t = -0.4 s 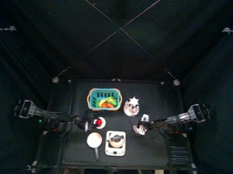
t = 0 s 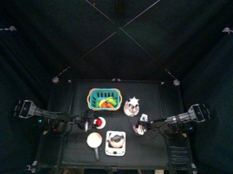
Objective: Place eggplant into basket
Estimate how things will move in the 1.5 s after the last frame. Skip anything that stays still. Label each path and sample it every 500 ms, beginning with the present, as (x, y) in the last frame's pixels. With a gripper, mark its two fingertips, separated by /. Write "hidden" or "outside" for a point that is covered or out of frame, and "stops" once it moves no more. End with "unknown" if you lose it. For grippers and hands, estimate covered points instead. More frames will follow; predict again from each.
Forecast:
purple toy eggplant: (138, 127) (126, 120) (115, 111) (112, 106)
robot's right gripper: (134, 127)/(136, 121) (124, 124)/(125, 118) (113, 114)/(113, 108) (108, 108)/(109, 102)

